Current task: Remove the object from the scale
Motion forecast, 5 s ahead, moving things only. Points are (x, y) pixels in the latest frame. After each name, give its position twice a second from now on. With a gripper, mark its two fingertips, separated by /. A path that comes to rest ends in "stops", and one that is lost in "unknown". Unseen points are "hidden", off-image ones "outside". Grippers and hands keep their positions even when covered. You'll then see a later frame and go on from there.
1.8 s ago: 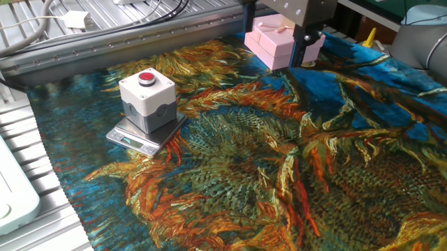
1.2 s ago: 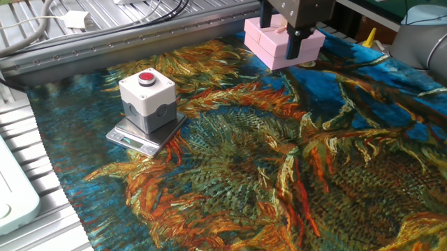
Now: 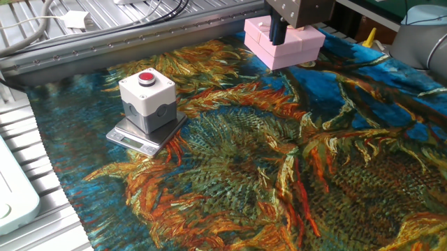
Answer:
gripper: (282, 35)/(280, 32) (275, 36)/(273, 34) (267, 27)/(265, 24) (237, 19)/(235, 17) (219, 4)/(216, 2) (200, 2)/outside (221, 8)/(218, 6) (242, 6)/(240, 4) (227, 6)/(225, 4) (218, 9)/(217, 7) (219, 11)/(218, 8)

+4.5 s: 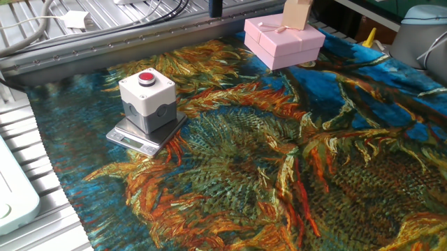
gripper: (218, 9)/(217, 7) (219, 11)/(218, 8) (213, 14)/(212, 12) (195, 14)/(194, 12) (175, 6)/(173, 4) outside outside outside (124, 16)/(122, 14) (125, 18)/(123, 16) (131, 14)/(129, 12)

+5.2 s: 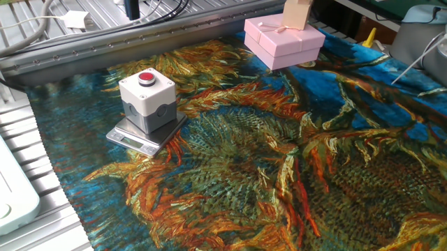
gripper: (136, 14)/(134, 12) (138, 15)/(136, 13) (140, 20)/(138, 18) (138, 36)/(136, 34) (135, 54)/(133, 52) (136, 62)/(134, 60) (142, 74)/(130, 62) (149, 80)/(128, 63) (156, 83)/(124, 64) (163, 89)/(120, 68) (153, 91)/(123, 72)

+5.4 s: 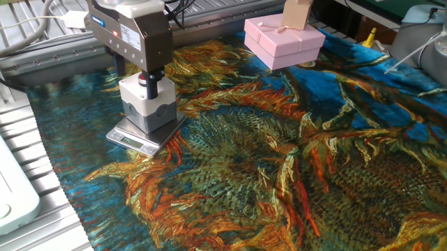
gripper: (154, 95)/(125, 75) (163, 101)/(127, 78) (167, 102)/(131, 79) (169, 106)/(133, 83) (168, 111)/(132, 87) (162, 112)/(134, 93) (150, 104)/(148, 102) stops

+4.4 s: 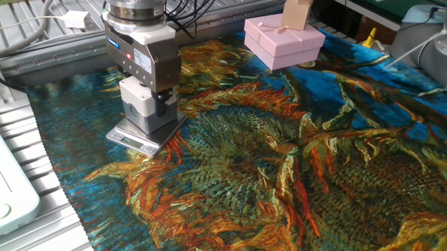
white and grey box with red push button: (149, 102) (149, 102) (149, 102) (148, 101) (148, 100) (148, 100) (150, 93) (156, 92) (163, 93) (176, 104) (196, 118)
gripper: (155, 107)/(143, 97) (149, 103)/(147, 101) (161, 113)/(135, 92) (147, 102)/(145, 100) (145, 101)/(143, 99) (147, 99)/(145, 98) (148, 93)/(146, 91) (153, 91)/(152, 89) (161, 94)/(159, 92) (172, 102)/(170, 100) (189, 115)/(187, 113)

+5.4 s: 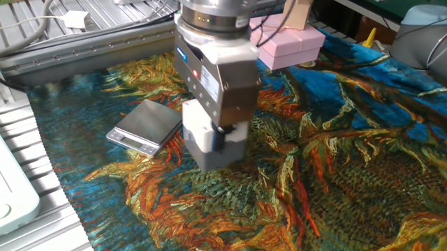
white and grey box with red push button: (215, 130) (221, 144) (225, 159) (221, 168) (216, 170) (211, 171) (211, 172) (211, 174) (210, 175) (210, 177) (209, 178)
gripper: (210, 128)/(208, 125) (223, 145)/(221, 142) (221, 158)/(219, 155) (217, 167)/(215, 164) (211, 170)/(209, 167) (207, 169)/(205, 166) (208, 171)/(206, 168) (211, 176)/(204, 168) (218, 187)/(198, 159) (217, 189)/(195, 160) (227, 204)/(187, 157)

